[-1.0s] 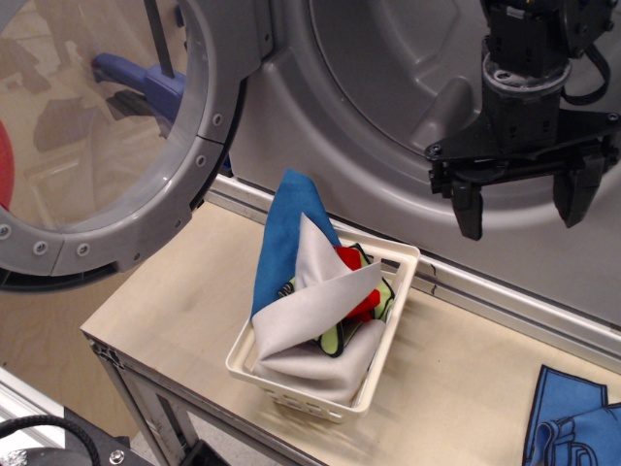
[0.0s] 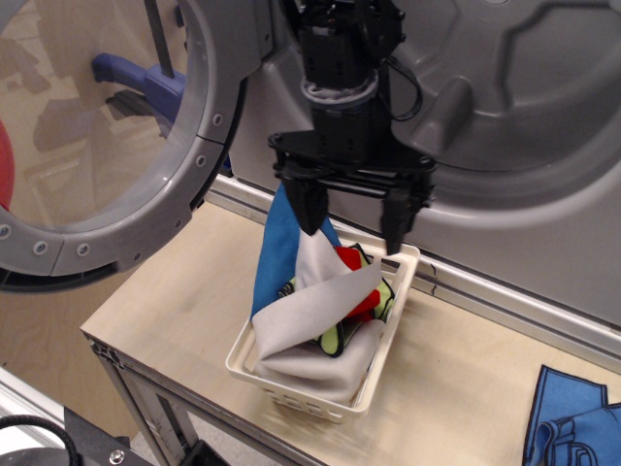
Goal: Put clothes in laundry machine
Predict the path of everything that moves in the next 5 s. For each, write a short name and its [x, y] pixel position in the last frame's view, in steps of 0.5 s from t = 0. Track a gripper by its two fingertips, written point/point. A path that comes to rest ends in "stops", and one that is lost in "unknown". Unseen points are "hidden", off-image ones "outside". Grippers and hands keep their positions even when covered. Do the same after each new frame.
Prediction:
light grey cloth: [316, 318] [316, 320] [316, 322] [321, 343] [322, 351] [315, 341] [328, 338] [331, 299] [388, 235] [442, 178] [477, 116]
white plastic basket: [324, 328] [324, 328] [324, 328] [324, 328] [324, 328] [313, 320] [328, 328] stops
plain blue cloth: [291, 247] [291, 247] [291, 249] [290, 264] [297, 282] [288, 275] [299, 266] [301, 261] stops
light green cloth: [345, 299] [345, 299] [345, 299] [346, 302] [349, 309] [341, 301] [349, 309] [349, 288] stops
small red cloth: [355, 283] [355, 283] [355, 283] [357, 286] [365, 297] [357, 285] [369, 266] [401, 172] [474, 93] hidden hidden
black gripper: [310, 233]/[392, 253] [277, 233]/[333, 272] [275, 240]/[319, 283] [292, 294]/[332, 332] [301, 335]/[340, 373] [316, 340]/[333, 357] [327, 312]/[338, 324] [367, 238]/[379, 247] [442, 169]/[454, 174] [491, 111]/[504, 114] [526, 50]/[541, 53]

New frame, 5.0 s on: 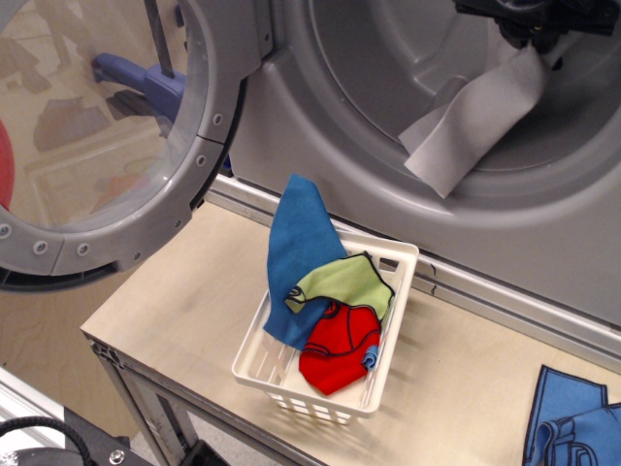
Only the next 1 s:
light grey cloth: [477, 116] [477, 115] [456, 134]
black gripper: [526, 50]/[541, 53] [511, 62]/[554, 66] [430, 78]/[514, 84]

